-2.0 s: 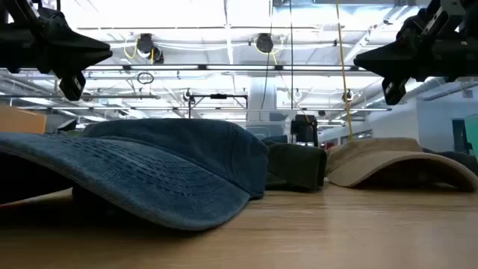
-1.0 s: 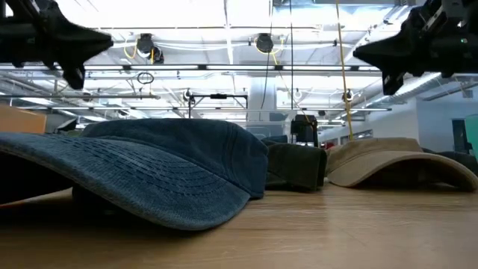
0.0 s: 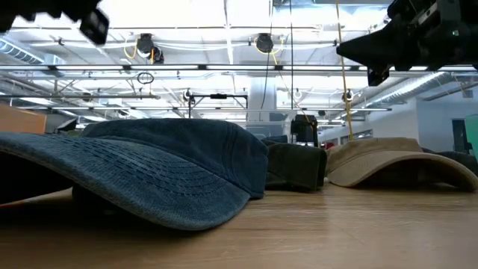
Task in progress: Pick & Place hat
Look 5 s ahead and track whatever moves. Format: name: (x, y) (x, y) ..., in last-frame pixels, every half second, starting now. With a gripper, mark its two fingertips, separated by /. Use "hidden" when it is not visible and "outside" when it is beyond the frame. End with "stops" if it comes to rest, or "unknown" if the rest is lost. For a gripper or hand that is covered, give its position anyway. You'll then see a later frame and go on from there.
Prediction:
blue denim visor: (123, 172) (123, 172) (123, 172) (124, 172) (127, 168) (190, 109) (280, 28) (287, 31) (284, 33) (287, 30) (366, 27)
robot's left gripper: outside (182, 5)/outside (165, 73)/(127, 40) (119, 148)/(76, 134) (114, 145)/(111, 144) (187, 50)/(186, 48) (280, 3)/(280, 3) (281, 6)/(281, 6) (274, 1)/(274, 0) (275, 1)/(275, 1) outside
robot's right gripper: (338, 49)/(338, 49) (340, 48)/(340, 48) (340, 49)/(340, 49) (340, 49)/(340, 49) (340, 49)/(340, 49) outside outside outside outside/(288, 3) outside outside

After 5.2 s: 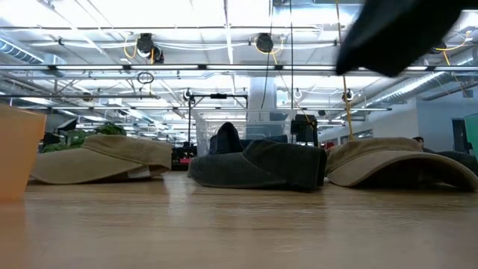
robot's left gripper: outside outside outside outside outside outside outside outside outside (228, 12)/(229, 4) (231, 26)/(233, 19)
robot's right gripper: outside outside outside outside outside outside outside outside (337, 64)/(333, 70) (332, 122)/(331, 124) (296, 109)/(296, 115)

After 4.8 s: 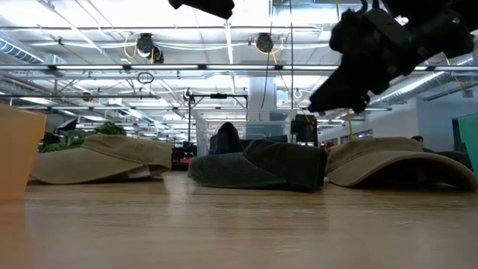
dark green visor: (258, 166) (258, 166) (258, 166) (258, 166) (258, 166) (259, 166) (261, 167) (261, 140) (235, 74) (233, 93) (239, 134)
robot's left gripper: (231, 16)/(233, 8) (226, 10)/(228, 3) outside outside outside outside outside outside outside outside outside
robot's right gripper: (309, 101)/(309, 107) (300, 134)/(301, 138) (304, 114)/(301, 120) (275, 82)/(276, 89) (252, 132)/(261, 138) (254, 145)/(264, 151) (259, 155)/(261, 156) (277, 118)/(277, 118) (273, 23)/(273, 23) (295, 43)/(284, 46) (292, 49)/(260, 65)

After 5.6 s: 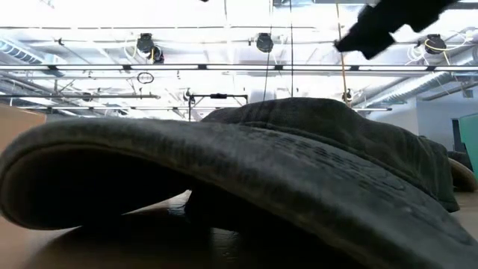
dark green visor: (246, 183) (246, 183) (256, 184) (266, 184) (272, 181) (278, 178) (281, 31) (102, 10) (14, 45) hidden hidden
robot's left gripper: outside (263, 34)/(251, 1) (238, 110)/(223, 90) (266, 109)/(251, 86) (257, 143)/(240, 132) (253, 137)/(248, 134) outside outside outside outside outside
robot's right gripper: (356, 30)/(342, 46) (370, 23)/(354, 42) (370, 25)/(354, 44) (371, 28)/(355, 46) (372, 28)/(355, 46) (371, 28)/(355, 46) (374, 38)/(358, 55) (373, 32)/(357, 50) (370, 22)/(354, 41) stops

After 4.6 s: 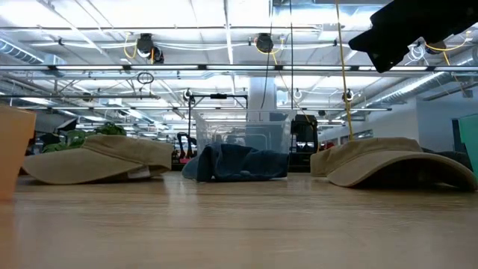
tan visor: (99, 160) (99, 160) (99, 160) (99, 160) (99, 160) (99, 160) (99, 160) (99, 160) (99, 160) (101, 161) (110, 158)
robot's left gripper: outside outside outside outside outside (2, 146)/outside (83, 114)/(75, 116) (104, 115)/(89, 124) (105, 125)/(84, 137) (90, 140)/(78, 147) (95, 149)/(94, 150)
robot's right gripper: (370, 22)/(354, 42) (370, 22)/(354, 42) (368, 24)/(354, 45) (356, 45)/(343, 65) (350, 23)/(336, 46) (352, 31)/(338, 52) (351, 31)/(338, 52) (353, 37)/(339, 57) (355, 39)/(340, 58) (356, 45)/(342, 63) (356, 45)/(342, 63)

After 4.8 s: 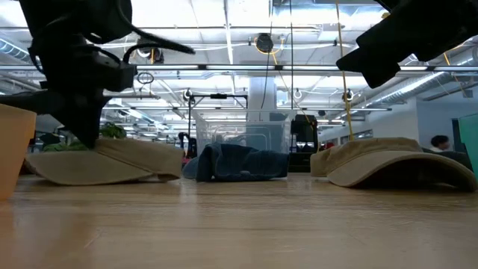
tan visor: (105, 161) (116, 152) (218, 45) (235, 87) (260, 129) (264, 166) stops
robot's left gripper: (93, 147)/(92, 147) (108, 134)/(107, 134) (201, 22)/(201, 21) (209, 89)/(209, 88) (232, 88)/(233, 86) (230, 77)/(234, 64) outside outside outside outside outside
robot's right gripper: (356, 45)/(342, 63) (356, 45)/(342, 63) (358, 44)/(343, 62) (359, 43)/(344, 61) (359, 43)/(343, 61) (357, 41)/(342, 60) outside/(329, 8) (334, 14)/(319, 30) (322, 6)/(309, 22) (268, 12)/(266, 29) (235, 63)/(234, 89)

